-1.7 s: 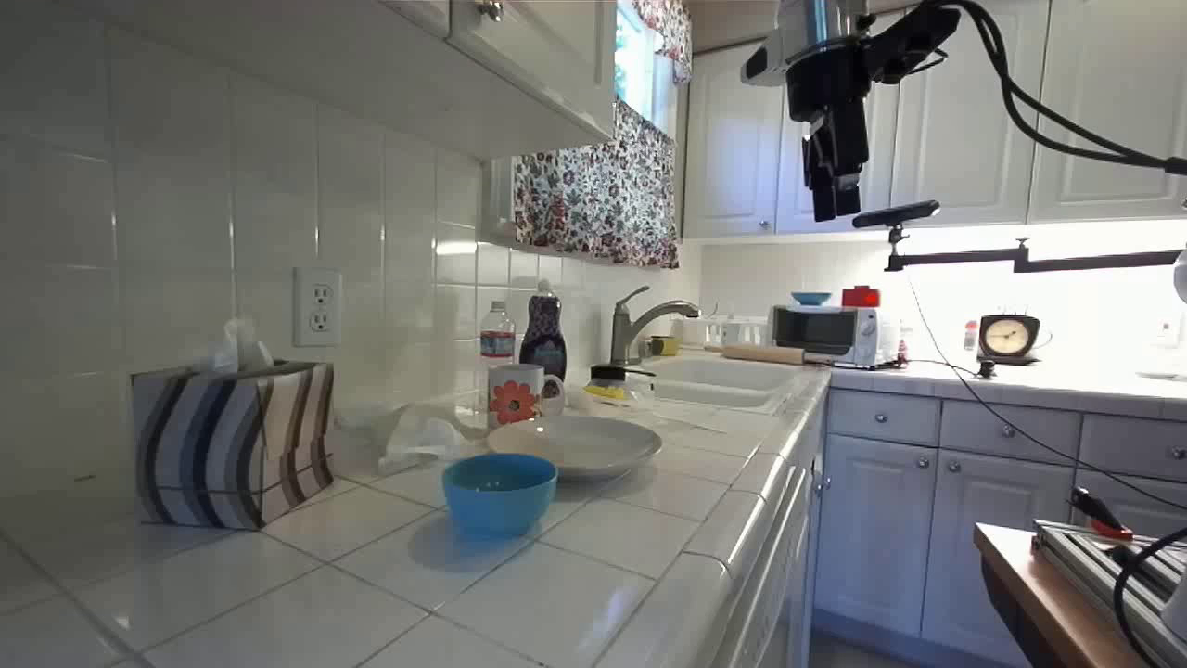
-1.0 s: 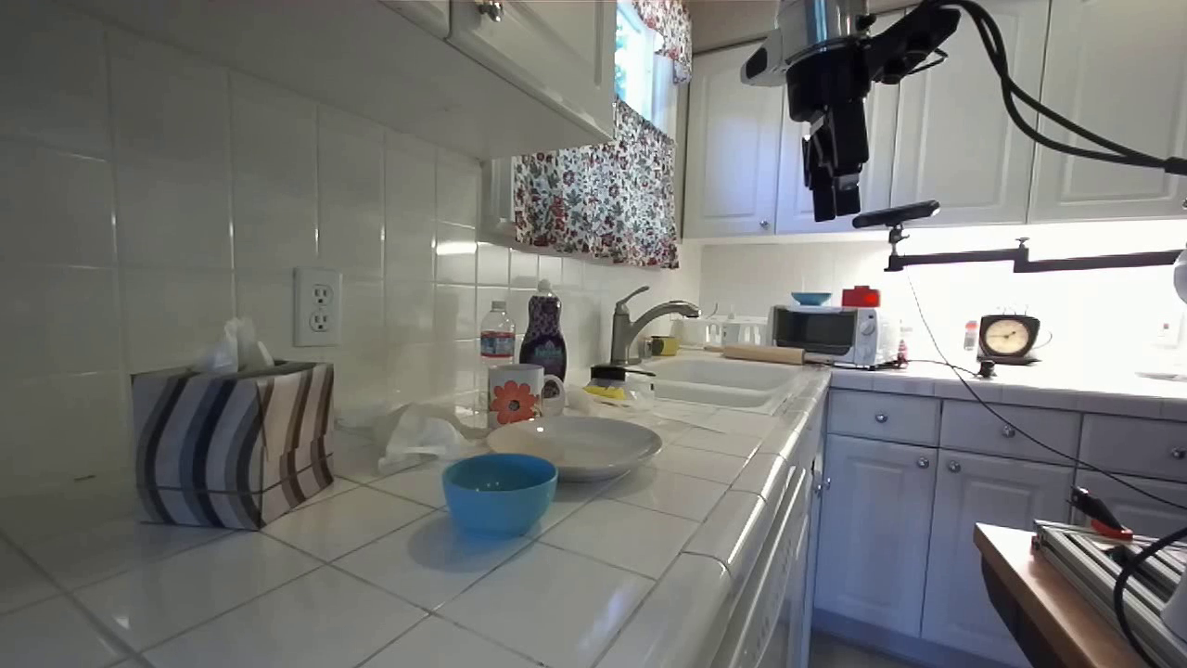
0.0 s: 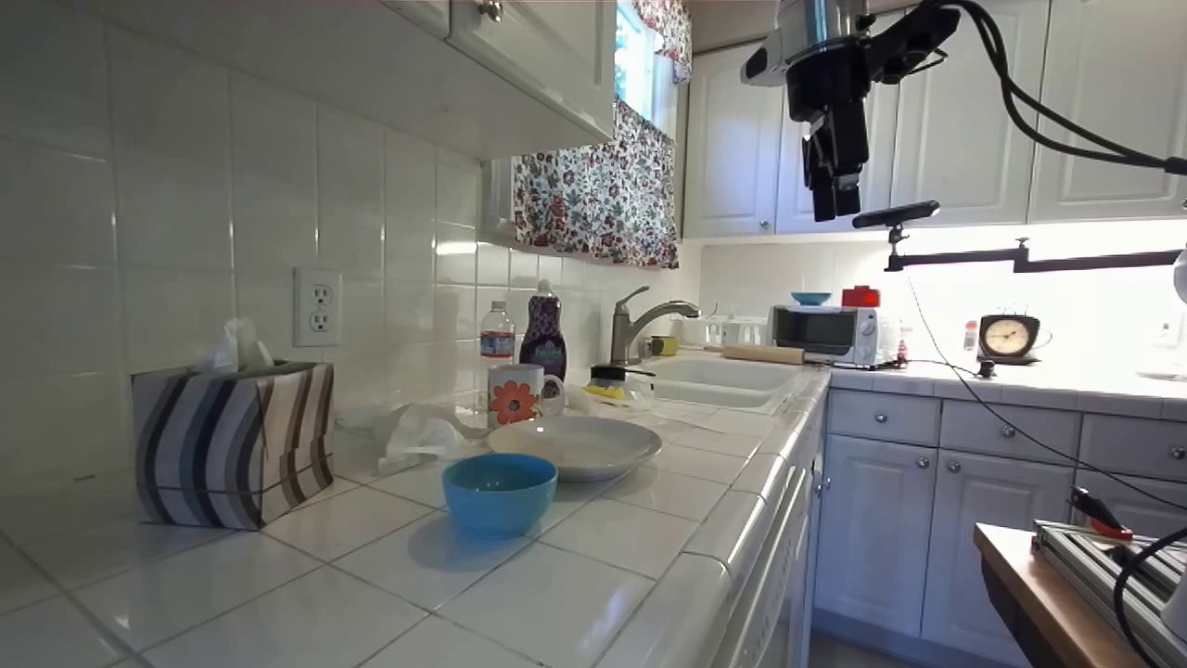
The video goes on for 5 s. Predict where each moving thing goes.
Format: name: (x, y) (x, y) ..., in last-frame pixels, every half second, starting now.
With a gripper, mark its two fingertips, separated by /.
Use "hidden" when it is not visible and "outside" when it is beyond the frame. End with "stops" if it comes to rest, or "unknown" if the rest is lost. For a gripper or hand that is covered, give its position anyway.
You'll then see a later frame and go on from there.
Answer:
gripper: (825, 220)/(845, 216) (825, 220)/(845, 216) (818, 224)/(836, 221) (748, 250)/(742, 251) (706, 273)/(681, 274) (702, 278)/(677, 280) (675, 276)/(646, 280) (630, 261)/(600, 272) (585, 260)/(552, 271) (582, 268)/(549, 279) (569, 280)/(533, 290)

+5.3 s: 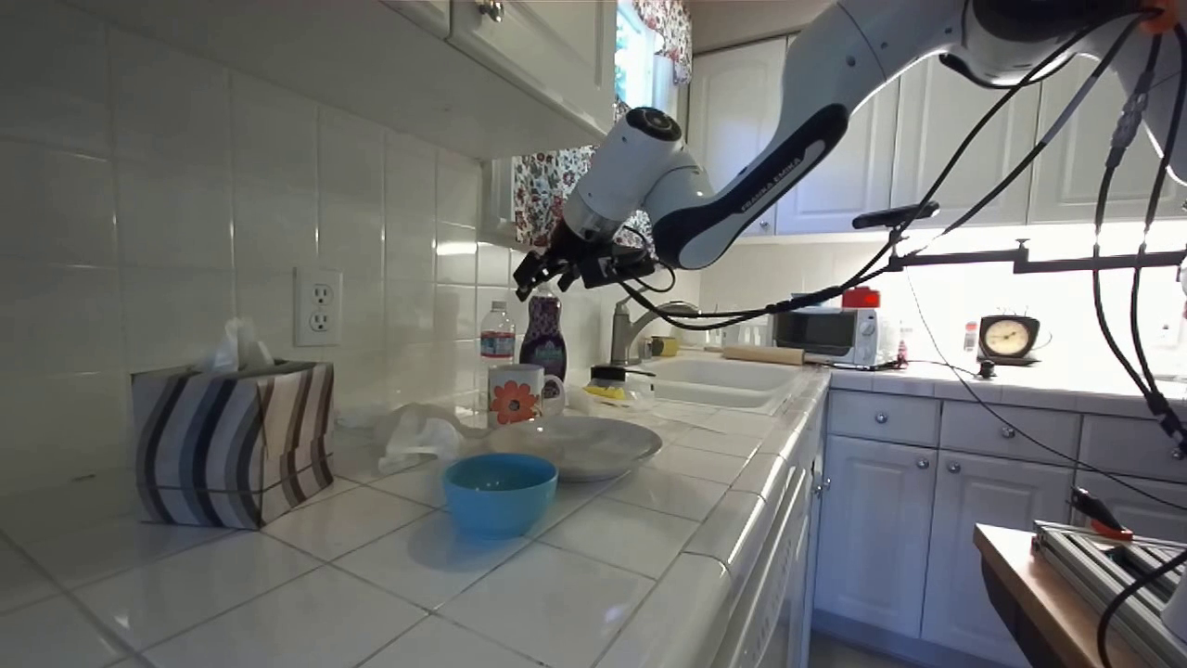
gripper: (558, 288)/(520, 297) (550, 295)/(512, 306) (555, 288)/(517, 298) (549, 282)/(509, 289) (535, 288)/(491, 287) (529, 295)/(485, 294) (523, 297)/(479, 296) (518, 297)/(475, 300) (510, 301)/(466, 307) stops

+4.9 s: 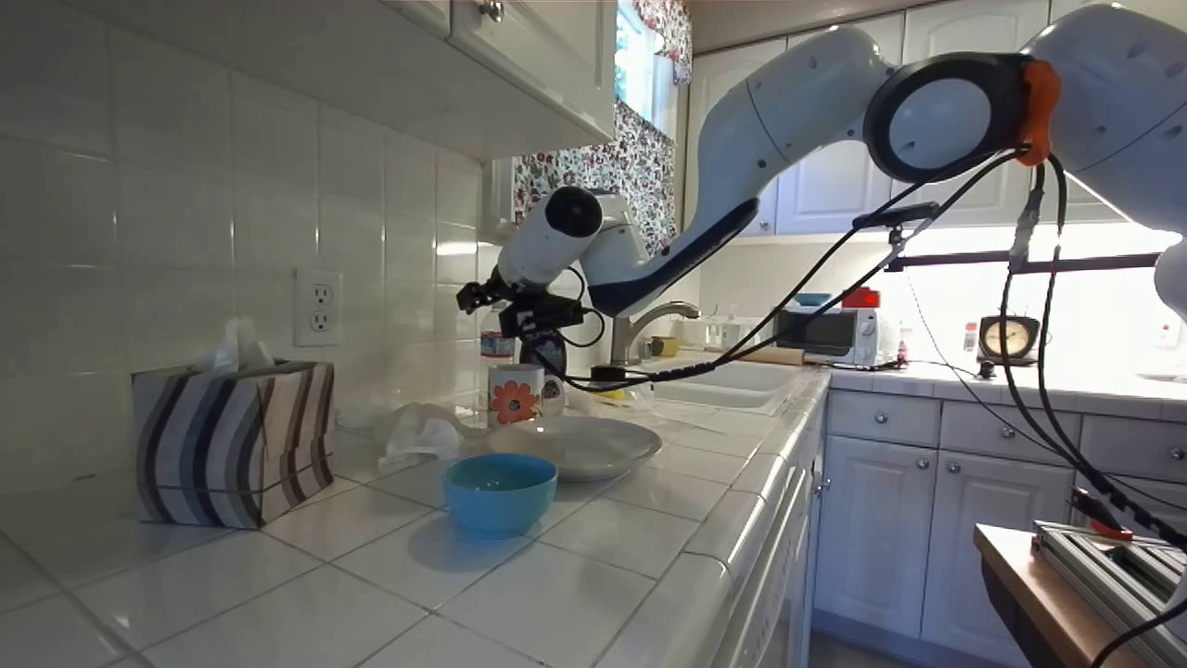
clear plastic water bottle: (497, 360) (497, 360) (497, 360) (497, 360) (496, 360) (495, 360) (493, 360) (488, 355) (482, 349) (463, 333) (469, 325)
gripper: (510, 301)/(466, 309) (513, 305)/(468, 313) (515, 305)/(470, 314) (515, 302)/(470, 312) (515, 300)/(476, 307) (509, 306)/(476, 313) (498, 309)/(479, 313) (499, 310)/(482, 314) (486, 296)/(468, 299) (469, 280)/(450, 284) (476, 271)/(457, 274)

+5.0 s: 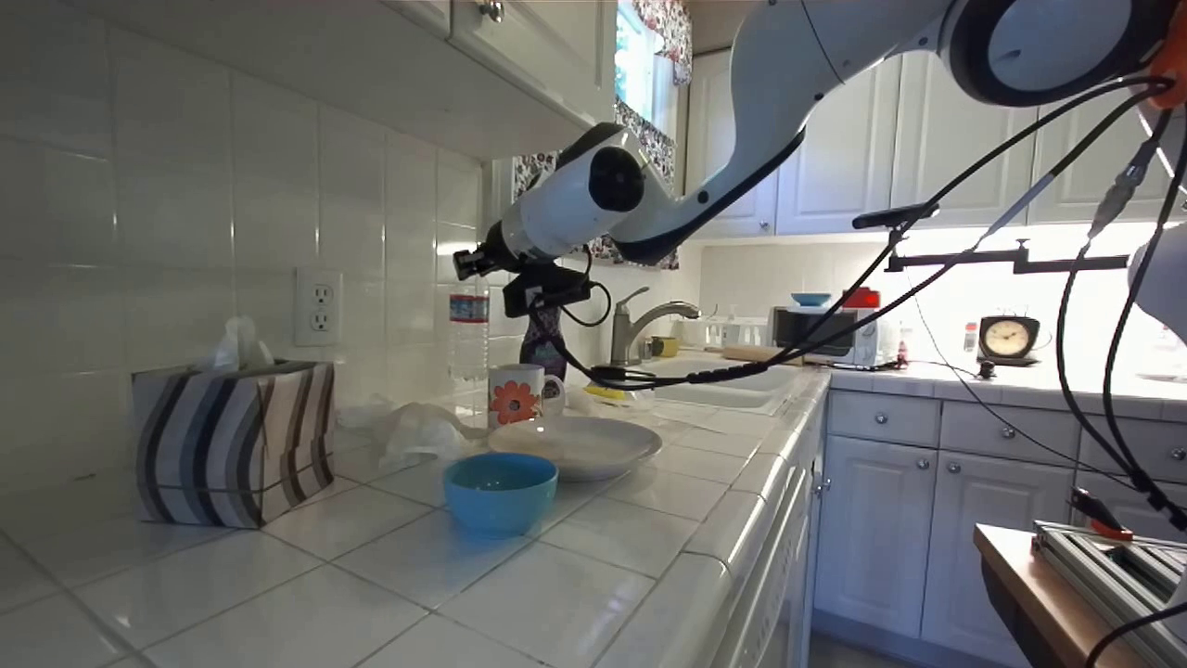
clear plastic water bottle: (469, 325) (492, 320) (514, 311) (521, 312) (525, 315) (529, 317) (538, 311) (547, 306) (559, 302) (567, 303) (554, 308)
gripper: (476, 271)/(457, 274) (494, 266)/(477, 271) (512, 255)/(496, 261) (528, 253)/(512, 259) (527, 256)/(511, 262) (526, 258)/(509, 267) (538, 246)/(518, 254) (556, 244)/(535, 250) (568, 241)/(547, 247) stops

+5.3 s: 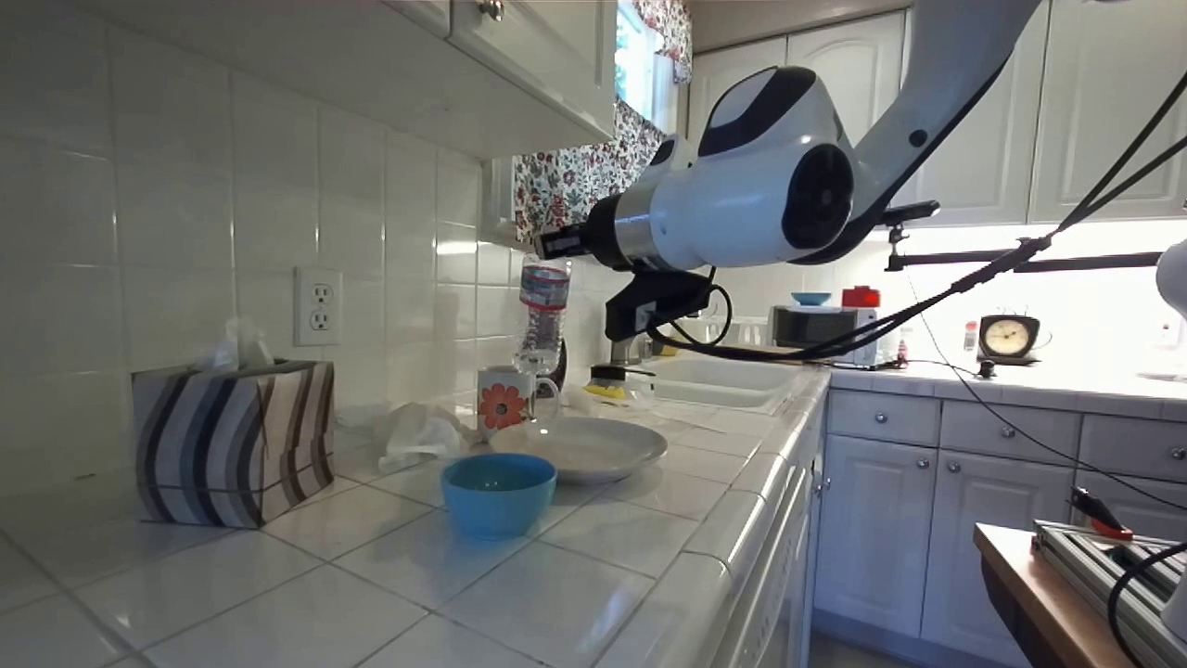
clear plastic water bottle: (542, 310) (516, 320) (500, 337) (492, 341) (497, 355) (515, 370) (536, 371) (554, 364) (566, 360) (525, 374) (496, 377)
gripper: (558, 241)/(536, 246) (530, 244)/(510, 249) (518, 266)/(501, 268) (509, 265)/(491, 267) (509, 271)/(491, 273) (519, 296)/(503, 300) (546, 290)/(531, 298) (559, 275)/(544, 287) (547, 287)/(535, 304) (493, 302)/(483, 323) (455, 304)/(446, 327)

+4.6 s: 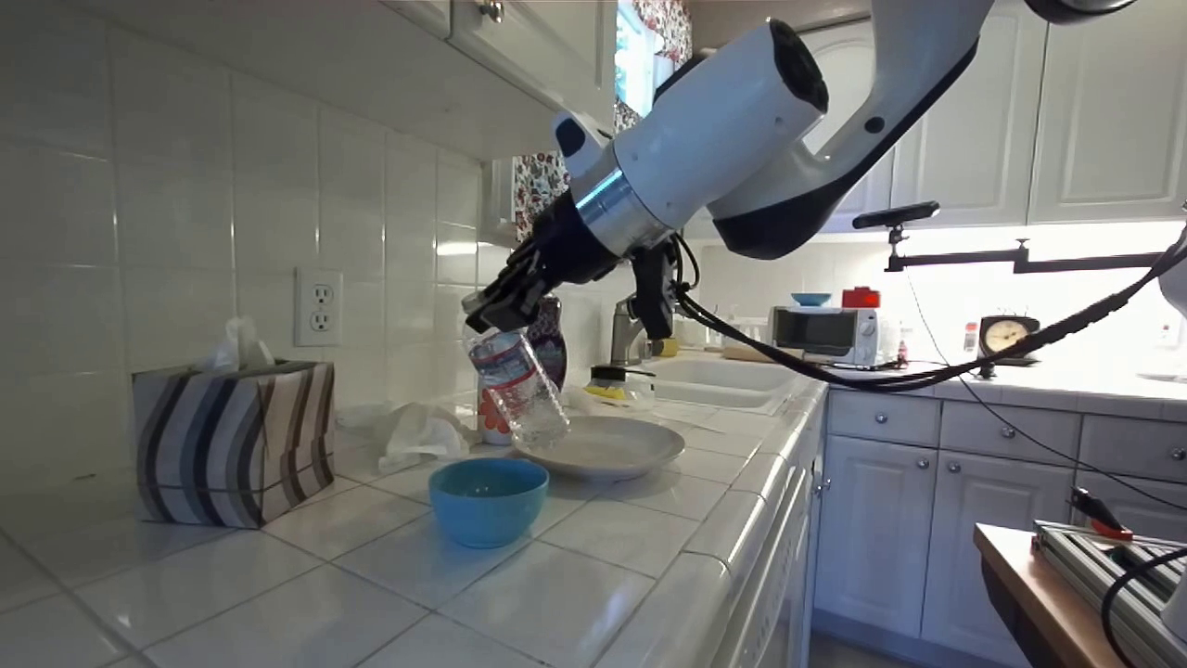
clear plastic water bottle: (516, 377) (491, 377) (510, 374) (535, 377) (561, 383) (584, 365) (593, 351) (595, 355) (584, 362) (557, 367) (540, 380)
gripper: (481, 305)/(472, 326) (451, 302)/(442, 325) (474, 293)/(461, 314) (510, 286)/(497, 306) (528, 307)/(516, 329) (548, 296)/(540, 320) (550, 279)/(544, 303) (550, 286)/(545, 311) (536, 302)/(535, 329) (497, 307)/(499, 336) (472, 323)/(477, 354)

